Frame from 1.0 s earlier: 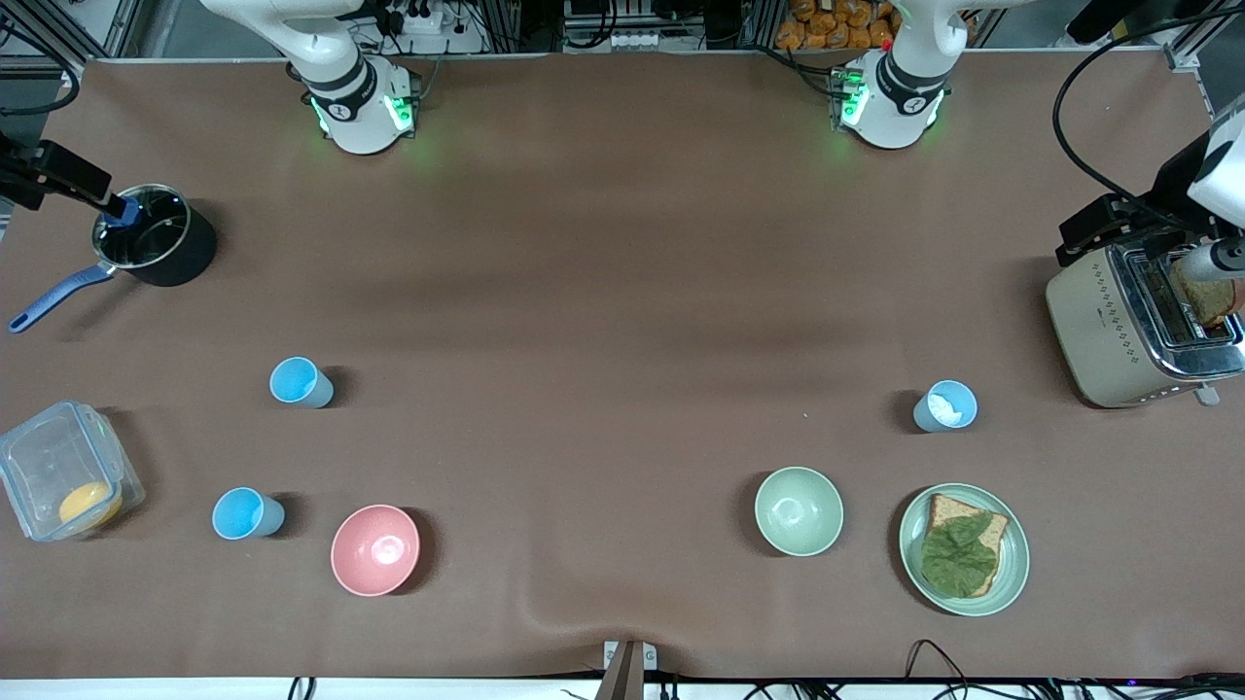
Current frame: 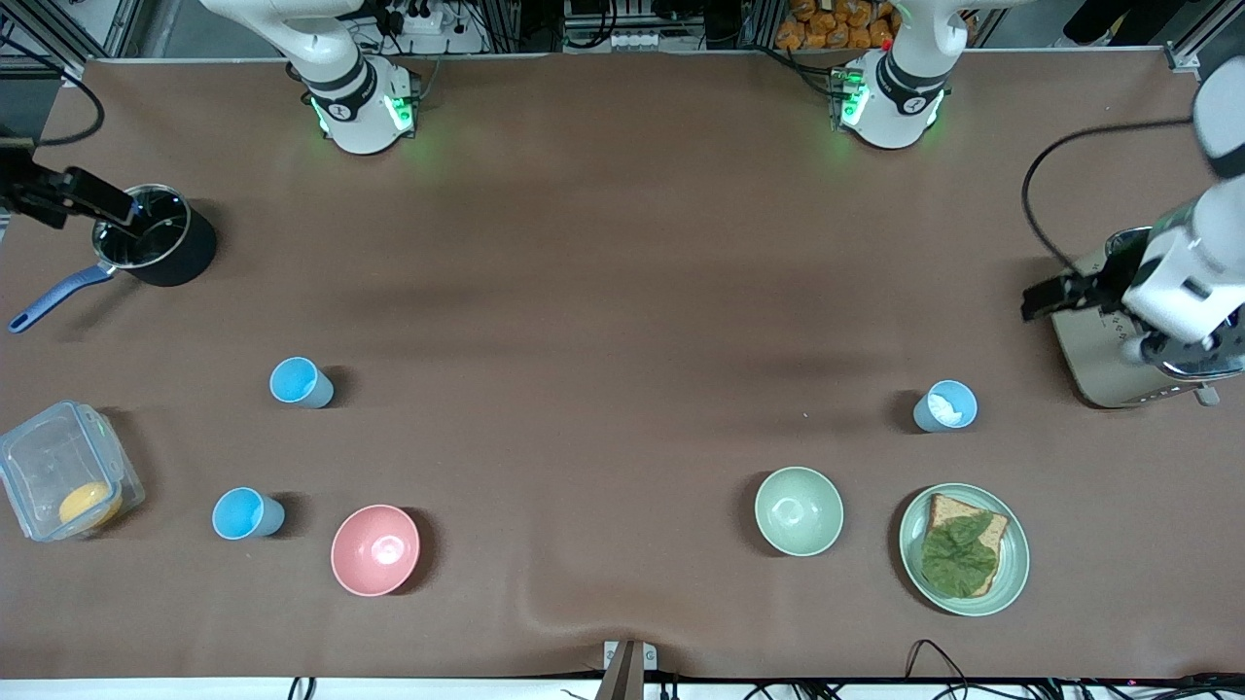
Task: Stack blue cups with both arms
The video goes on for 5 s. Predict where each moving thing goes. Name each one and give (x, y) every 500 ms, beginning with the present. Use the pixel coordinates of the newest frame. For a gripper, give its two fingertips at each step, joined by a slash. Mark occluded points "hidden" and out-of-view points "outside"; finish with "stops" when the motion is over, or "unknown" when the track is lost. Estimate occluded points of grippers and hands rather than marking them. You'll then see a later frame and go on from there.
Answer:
blue cup: (302, 383) (302, 383) (302, 383) (302, 383) (302, 383) (303, 379) (305, 376) (289, 358) (293, 336) (339, 329) (398, 320)
pale blue cup with white contents: (945, 406) (945, 406) (945, 406) (945, 406) (938, 405) (869, 392) (800, 379) (722, 355) (675, 339) (646, 334) (623, 333)
robot's left gripper: (1028, 314)/(1099, 307) (981, 375)/(1040, 368) (945, 402)/(998, 395) (953, 404)/(999, 396) (961, 404)/(968, 403) (939, 404)/(940, 403) (829, 379)/(831, 379) (730, 342)/(731, 342) (689, 328)/(690, 327) (655, 322)/(657, 321) (636, 325)/(638, 324)
robot's right gripper: (67, 222)/(140, 229) (134, 289)/(196, 301) (148, 313)/(202, 328) (212, 357)/(265, 367) (238, 365)/(288, 375) (264, 364)/(300, 374) (290, 370)/(292, 371) (274, 357)/(276, 358) (281, 335)/(283, 335) (313, 320)/(315, 320) (395, 314)/(398, 315)

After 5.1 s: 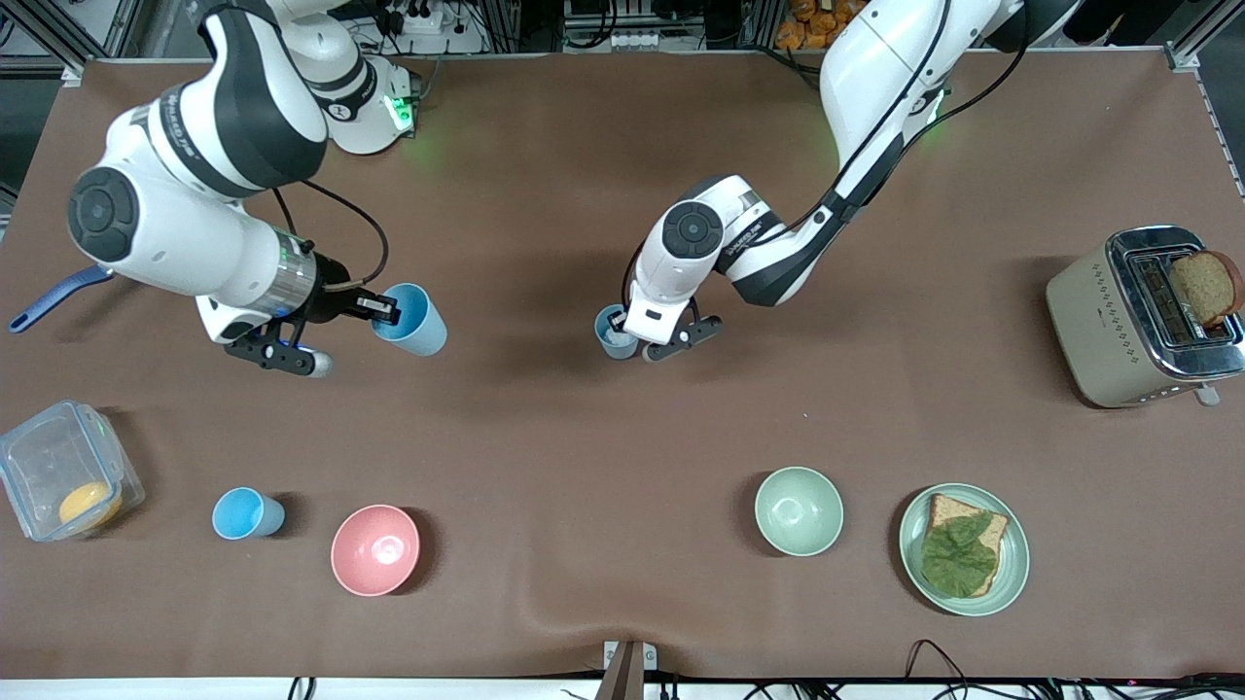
blue cup: (408, 319) (447, 313) (521, 322) (595, 315) (612, 317) stops
robot's left gripper: (633, 326)/(639, 324) (611, 343)/(650, 322) (670, 371)/(715, 338) (780, 400)/(829, 368) (894, 400)/(952, 378) (944, 383)/(1009, 366) (962, 354)/(1029, 336) (1005, 319)/(1080, 305) (1041, 284)/(1123, 274) (1076, 279)/(1158, 270) (1074, 278)/(1156, 269)
robot's right gripper: (395, 316)/(397, 316) (433, 309)/(435, 310) (508, 314)/(509, 315) (579, 307)/(581, 308) (595, 307)/(597, 308) (605, 303)/(607, 304) (601, 304)/(608, 308) (582, 305)/(620, 328) (442, 334)/(497, 350) (303, 351)/(364, 352) (182, 312)/(247, 302)

